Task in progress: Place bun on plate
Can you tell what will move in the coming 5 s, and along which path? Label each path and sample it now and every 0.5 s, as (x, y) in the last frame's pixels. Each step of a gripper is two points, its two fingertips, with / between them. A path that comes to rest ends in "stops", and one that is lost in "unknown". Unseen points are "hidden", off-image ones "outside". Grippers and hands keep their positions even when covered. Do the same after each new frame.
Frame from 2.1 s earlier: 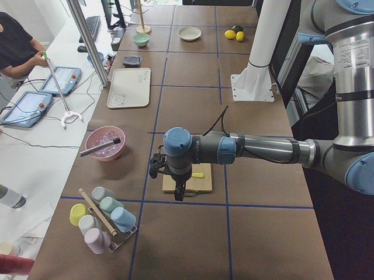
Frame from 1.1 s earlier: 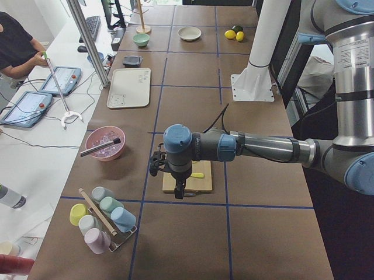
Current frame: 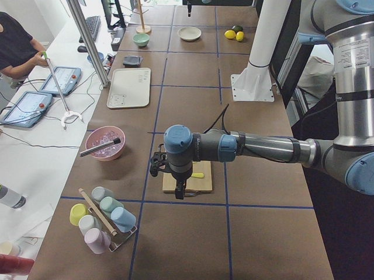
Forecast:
cream round plate: (189, 33) (189, 33) (189, 33) (189, 33) (189, 34) (186, 37) (180, 43) (180, 66) (181, 80) (182, 82) (183, 84)
left gripper: (179, 199)/(180, 195) (179, 199)/(180, 195) (179, 199)/(180, 195) (179, 199)/(180, 195) (179, 199)/(180, 195) (179, 199)/(180, 195) (179, 200)/(180, 196) (180, 201)/(181, 197) (180, 200)/(181, 196) (177, 198)/(179, 194) (175, 188)/(177, 184)
right gripper: (189, 17)/(189, 15) (190, 22)/(190, 20) (190, 27)/(190, 25) (191, 30)/(191, 28) (189, 30)/(189, 28) (186, 30)/(186, 29) (181, 37)/(181, 35) (183, 60)/(183, 58) (184, 72)/(184, 69) (184, 73)/(184, 71) (182, 67)/(184, 64)

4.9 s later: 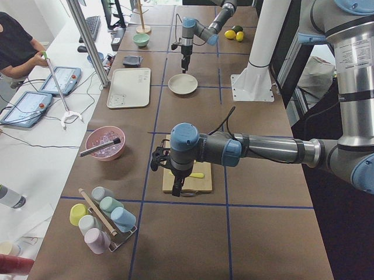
small white bun: hidden hidden (183, 142) (183, 142) (183, 142) (183, 142) (183, 142) (183, 136) (184, 119) (185, 102) (185, 89)
left gripper: (175, 196)/(177, 192) (175, 170)/(177, 166) (175, 152)/(177, 148) (175, 150)/(177, 146) (175, 147)/(177, 143) (177, 147)/(180, 142) (178, 146)/(181, 142) (178, 139)/(181, 136) (181, 122)/(183, 118) (183, 104)/(185, 101) (185, 92)/(186, 87)
right gripper: (183, 74)/(185, 72) (178, 48)/(181, 45) (177, 29)/(180, 26) (182, 22)/(184, 19) (188, 15)/(189, 13) stops

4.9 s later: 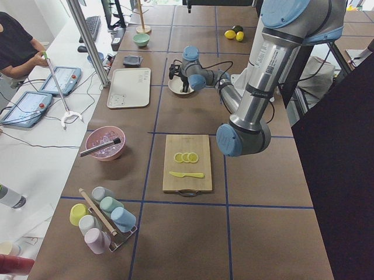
left gripper: (185, 92)/(186, 88) (185, 90)/(187, 86) (186, 88)/(187, 84) (187, 85)/(188, 82) (186, 85)/(187, 81) (185, 84)/(187, 81) (180, 95)/(182, 92) (170, 120)/(172, 116) (160, 145)/(162, 141) (158, 163)/(160, 159) (160, 178)/(162, 173)
right gripper: (189, 13)/(190, 12) (189, 13)/(190, 12) (189, 13)/(190, 12) (189, 13)/(190, 12) (190, 14)/(190, 12) (190, 14)/(190, 12) (190, 13)/(191, 11) (190, 10)/(191, 9) (190, 8)/(191, 6) stops

